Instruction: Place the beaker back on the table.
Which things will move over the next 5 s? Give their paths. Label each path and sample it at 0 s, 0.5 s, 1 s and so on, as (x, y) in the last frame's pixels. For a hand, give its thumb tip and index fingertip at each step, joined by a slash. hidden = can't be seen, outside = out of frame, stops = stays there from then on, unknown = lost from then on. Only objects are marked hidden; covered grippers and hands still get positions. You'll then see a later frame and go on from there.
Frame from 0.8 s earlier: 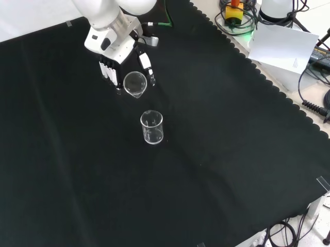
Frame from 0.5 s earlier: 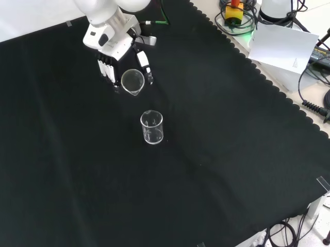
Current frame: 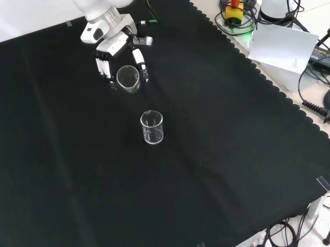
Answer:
clear glass beaker: (128, 79) (129, 86) (129, 92) (129, 95) (129, 97) (128, 99) stops
five-fingered robot hand: (146, 81)/(114, 88) (146, 86)/(115, 94) (146, 92)/(116, 100) (145, 95)/(116, 103) (145, 97)/(116, 104) (144, 99)/(115, 106) (144, 100)/(115, 107) (143, 101)/(115, 108) (143, 100)/(115, 107) stops

